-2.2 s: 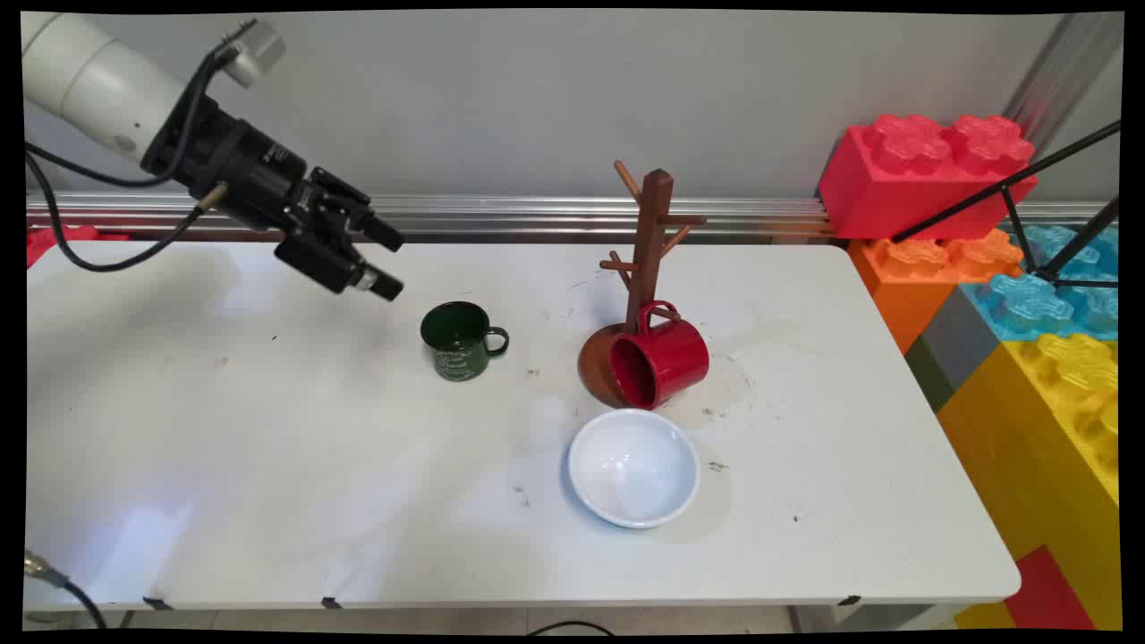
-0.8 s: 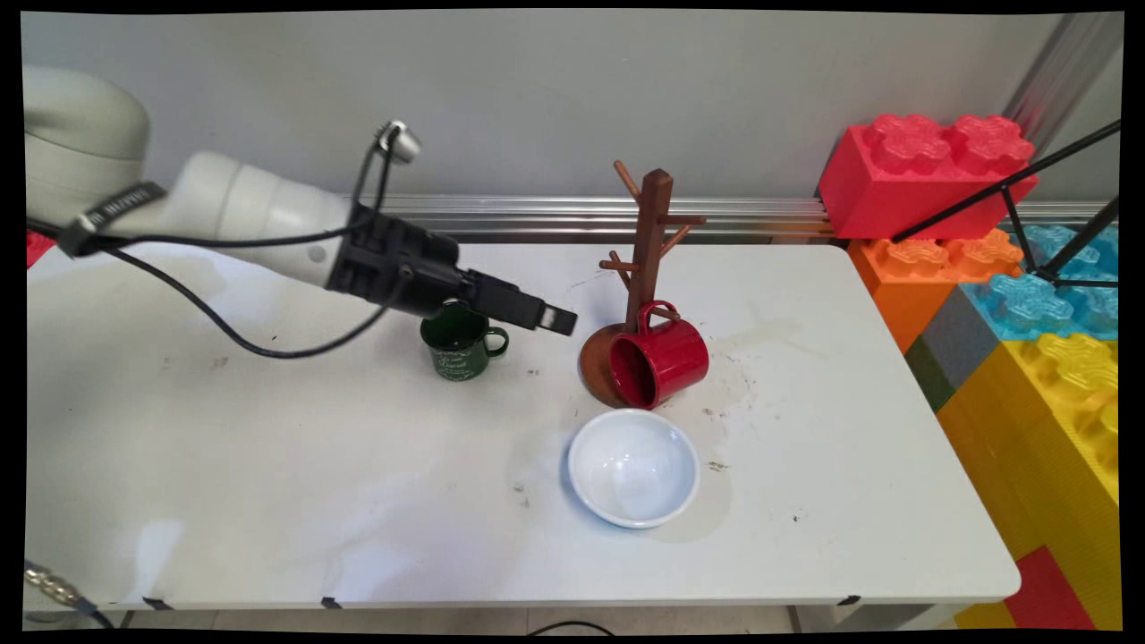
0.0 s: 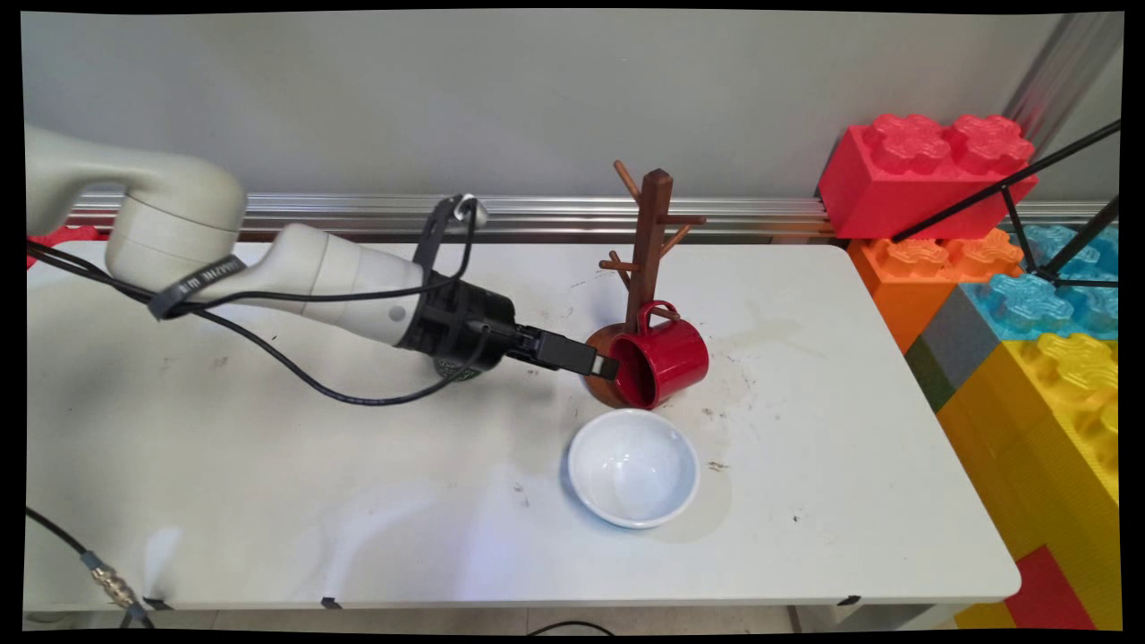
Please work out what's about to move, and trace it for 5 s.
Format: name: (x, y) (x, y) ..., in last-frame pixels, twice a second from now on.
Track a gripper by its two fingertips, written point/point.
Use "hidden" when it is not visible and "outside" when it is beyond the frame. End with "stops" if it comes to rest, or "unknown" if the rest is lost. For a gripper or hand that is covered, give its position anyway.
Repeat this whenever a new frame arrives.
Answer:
robot gripper: (615, 370)/(590, 360) (631, 371)/(607, 363) (643, 368)/(618, 361) (655, 367)/(629, 362) (672, 370)/(645, 364) (686, 373)/(657, 366) (692, 374)/(665, 367) (682, 375)/(669, 370) stops

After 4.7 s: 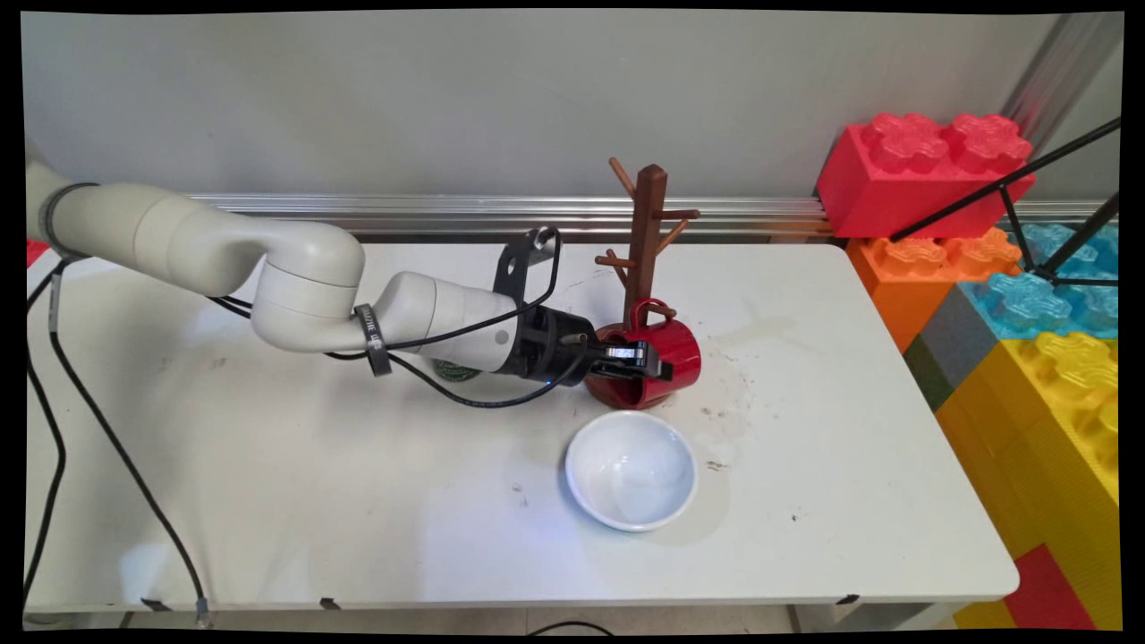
red mug: (651, 358) (663, 358) (676, 359) (688, 360) (703, 368) (710, 362) (652, 359) (563, 361) (489, 369) (481, 360) (478, 335)
robot gripper: (673, 372)/(667, 368) (684, 371)/(678, 367) (695, 370)/(689, 366) (706, 369)/(700, 366) (721, 379)/(714, 375) (727, 374)/(720, 370) (669, 374)/(663, 369) (580, 379)/(576, 374) (505, 388)/(501, 383) (493, 375)/(491, 369) (486, 351)/(484, 345)

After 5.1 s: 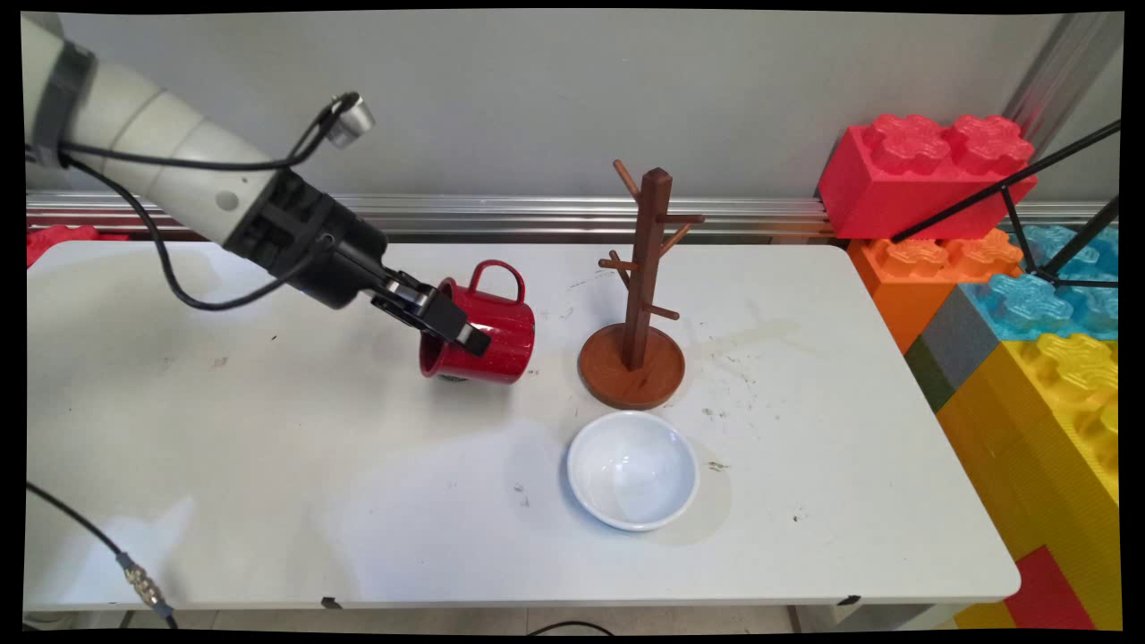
red mug: (478, 331) (441, 322) (407, 327) (380, 350) (384, 366) (389, 382) (394, 394) (400, 400) (404, 407) (404, 414) (411, 418)
robot gripper: (485, 347)/(483, 342) (447, 342)/(447, 337) (415, 351)/(415, 345) (387, 379)/(388, 372) (389, 398)/(390, 390) (391, 418)/(392, 409) (393, 433)/(395, 424) (398, 441)/(400, 432) (401, 450)/(403, 441) (402, 457)/(403, 448) (406, 462)/(410, 439)

